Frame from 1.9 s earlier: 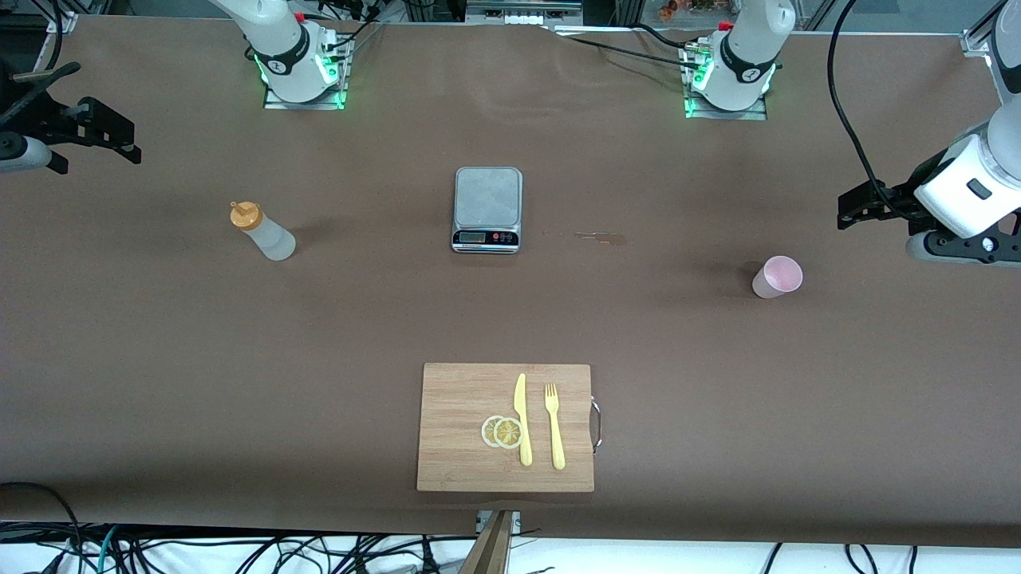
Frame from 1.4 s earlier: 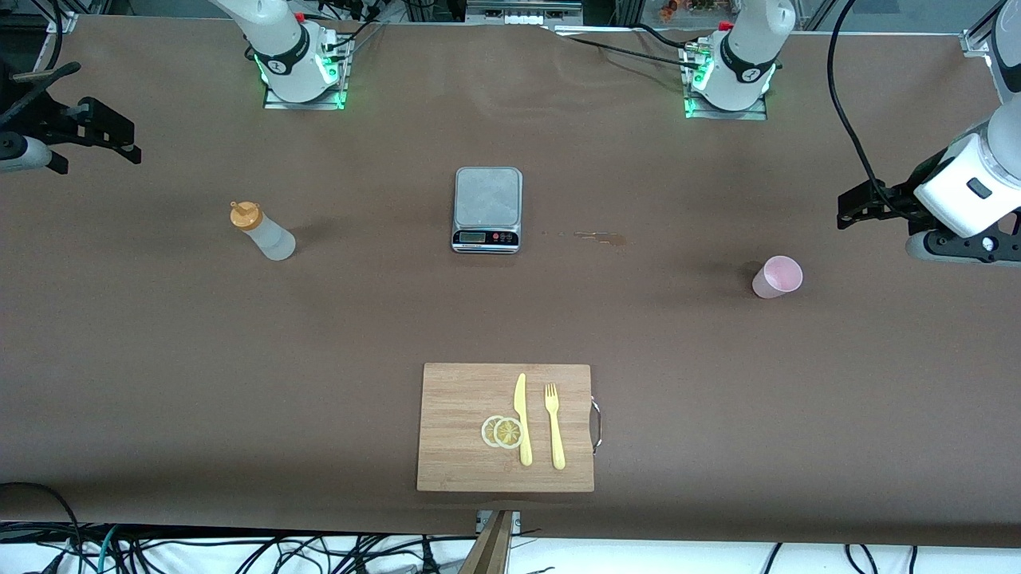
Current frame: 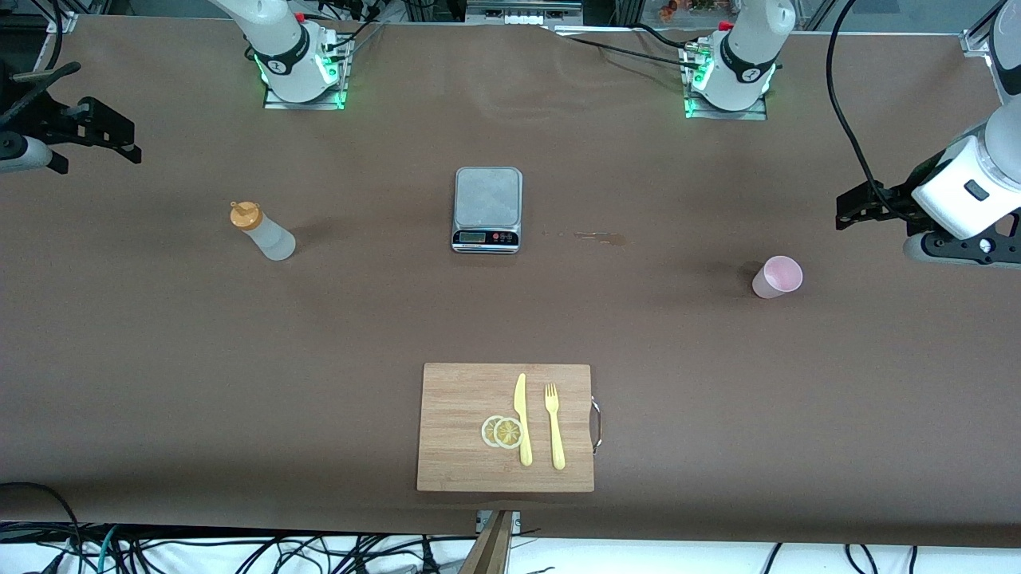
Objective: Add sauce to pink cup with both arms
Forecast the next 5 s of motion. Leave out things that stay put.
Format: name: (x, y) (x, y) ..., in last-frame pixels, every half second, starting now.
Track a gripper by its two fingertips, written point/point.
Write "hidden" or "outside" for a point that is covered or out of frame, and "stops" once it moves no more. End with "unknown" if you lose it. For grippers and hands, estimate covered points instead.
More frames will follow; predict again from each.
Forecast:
pink cup: (777, 277) (777, 277) (777, 277) (777, 277) (777, 277) (777, 277) (777, 277) (778, 279) (779, 283) (774, 288) (702, 278)
robot's left gripper: (840, 223)/(905, 228) (839, 224)/(904, 229) (838, 225)/(903, 230) (836, 245)/(897, 248) (829, 286)/(882, 292) (804, 299)/(851, 305) (794, 288)/(837, 293) (787, 282)/(828, 286) (791, 283)/(809, 284) (798, 288)/(800, 288) (732, 289)/(734, 290)

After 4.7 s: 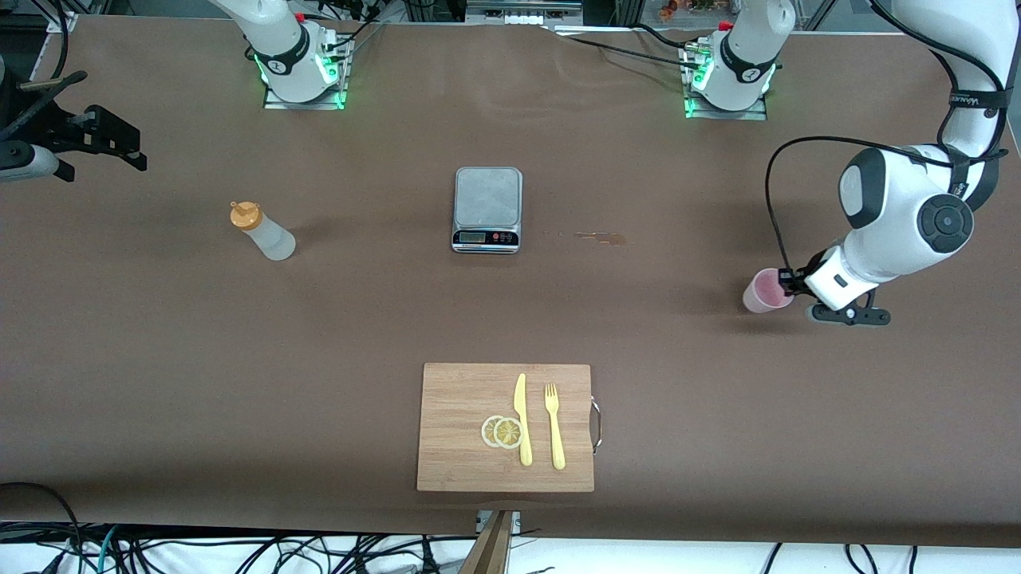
pink cup: (767, 290) (653, 268) (535, 221) (501, 201) (491, 198) stops
robot's left gripper: (787, 291)/(789, 291) (674, 273)/(676, 273) (554, 218)/(555, 218) (512, 198)/(513, 198) (503, 195)/(508, 195) (486, 196)/(523, 198) (549, 204)/(601, 200) (693, 219)/(750, 217) (813, 226)/(874, 228) (860, 220)/(923, 224) (857, 211)/(919, 216)
robot's right gripper: (74, 175)/(141, 165) (74, 175)/(141, 165) (103, 181)/(165, 170) (123, 175)/(167, 136) (142, 229)/(157, 178) (187, 258)/(183, 211) (206, 281)/(203, 235) (238, 269)/(230, 230) (263, 246)/(252, 210) (281, 241)/(270, 204) (291, 242)/(281, 206)

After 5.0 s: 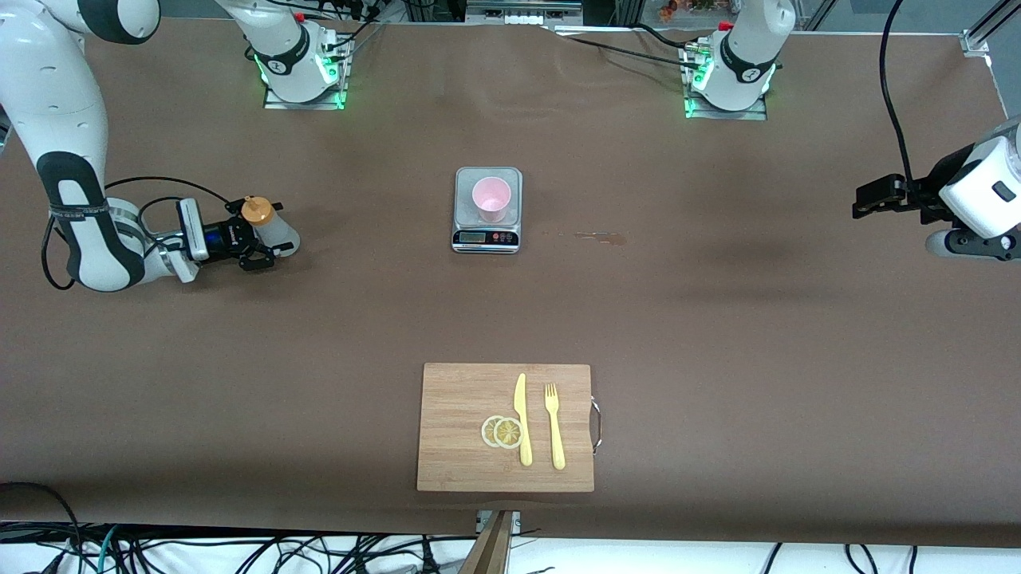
sauce bottle with orange cap: (271, 226) (291, 243) (325, 234) (359, 225) (391, 204) (422, 183) (428, 172) (426, 166) (424, 164) (423, 165) (395, 177)
robot's right gripper: (291, 242)/(282, 206) (314, 246)/(310, 232) (330, 258)/(327, 247) (369, 238)/(368, 227) (413, 214)/(414, 203) (432, 198)/(435, 188) (436, 191)/(438, 181) (427, 185)/(429, 175) (427, 184)/(428, 174) (426, 186)/(427, 175) (401, 192)/(403, 180)

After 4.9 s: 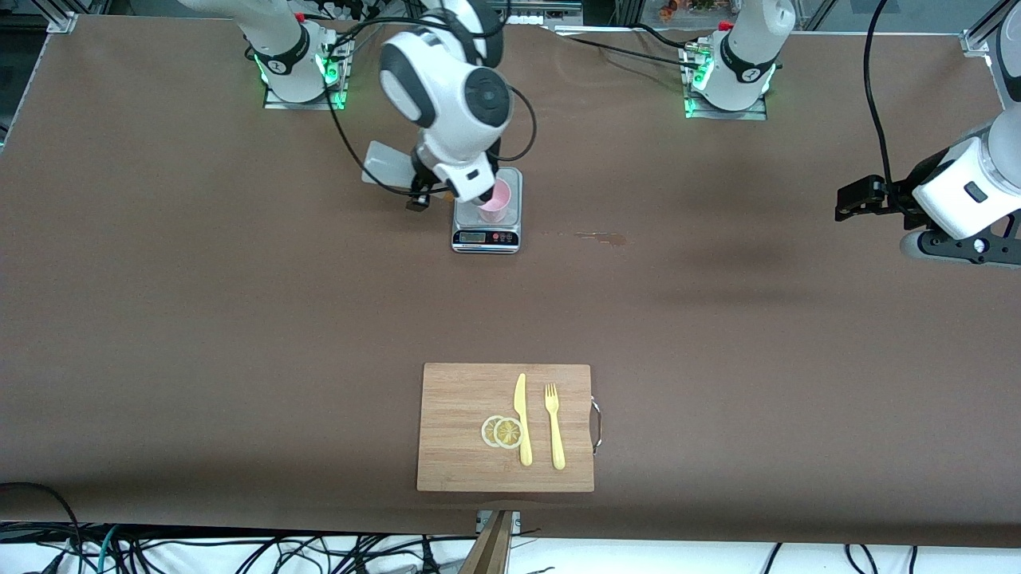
sauce bottle with orange cap: (405, 172) (365, 191) (321, 210) (284, 227) (302, 243) (326, 246) (334, 244) stops
robot's right gripper: (411, 191)/(414, 179) (363, 203)/(365, 189) (328, 224)/(326, 210) (315, 235)/(312, 223) (328, 247)/(324, 236) (350, 246)/(346, 234) (346, 254)/(335, 218) (293, 249)/(278, 212) (211, 243)/(198, 195) (150, 226)/(167, 174) (138, 200)/(181, 162)

